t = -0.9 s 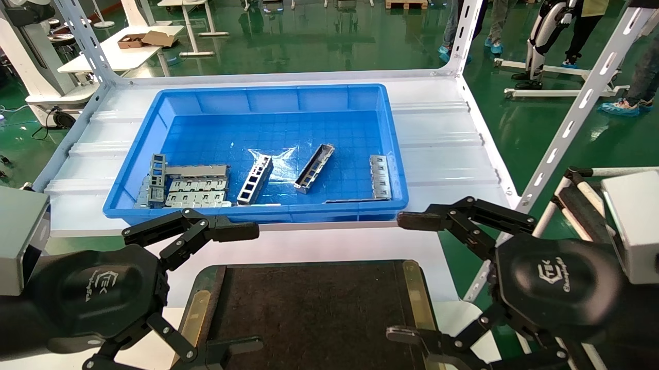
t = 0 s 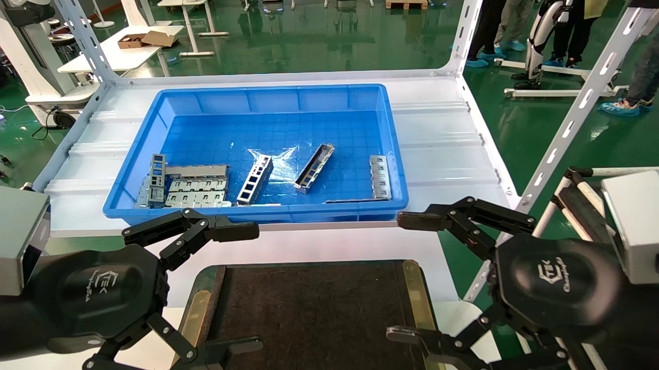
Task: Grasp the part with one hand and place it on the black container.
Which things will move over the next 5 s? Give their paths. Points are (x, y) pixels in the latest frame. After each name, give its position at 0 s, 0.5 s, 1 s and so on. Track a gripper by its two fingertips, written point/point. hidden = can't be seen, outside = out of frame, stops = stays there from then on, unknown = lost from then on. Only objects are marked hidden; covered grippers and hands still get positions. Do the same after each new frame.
silver metal bracket: (314, 168) (314, 168) (314, 168) (314, 168) (314, 168) (314, 168) (314, 167) (314, 161) (327, 137) (346, 184) (343, 268)
robot's left gripper: (226, 329)/(230, 232) (238, 309)/(236, 224) (290, 225)/(271, 173) (330, 158)/(303, 128) (332, 158)/(304, 135) (322, 159)/(295, 140) (317, 162)/(296, 148) (313, 154)/(303, 148) (325, 123)/(318, 117) (333, 176)/(328, 167) (335, 276)/(328, 270)
robot's right gripper: (411, 325)/(415, 236) (411, 325)/(415, 236) (411, 325)/(415, 236) (411, 325)/(415, 236) (411, 325)/(415, 236) (410, 323)/(414, 237) (402, 308)/(406, 246) (396, 287)/(398, 261) (395, 277)/(396, 271) stops

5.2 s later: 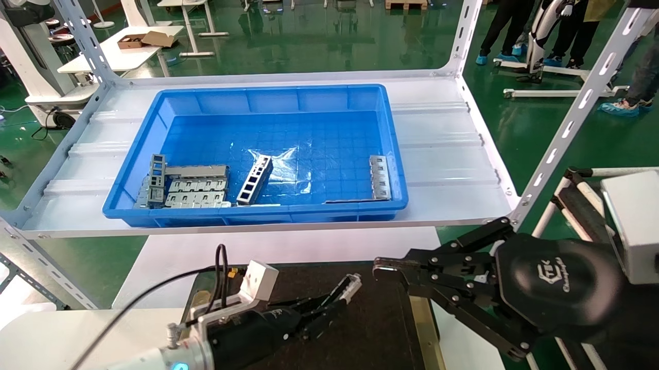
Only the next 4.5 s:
silver metal bracket: (336, 298) (316, 297) (311, 298) (309, 300) (310, 302) stops
robot's left gripper: (329, 288)/(322, 284) (313, 294)/(306, 293) (306, 294)/(299, 295) (304, 296)/(297, 298) (306, 296)/(297, 298) (314, 293)/(296, 295) (317, 311)/(291, 305) (305, 331)/(282, 307) (283, 339)/(267, 300) (269, 341)/(258, 293)
robot's right gripper: (395, 276)/(395, 271) (395, 276)/(395, 271) (395, 276)/(395, 271) (395, 276)/(395, 271) (395, 279)/(396, 269) (397, 293)/(399, 257) (404, 314)/(409, 242) (410, 323)/(415, 236) stops

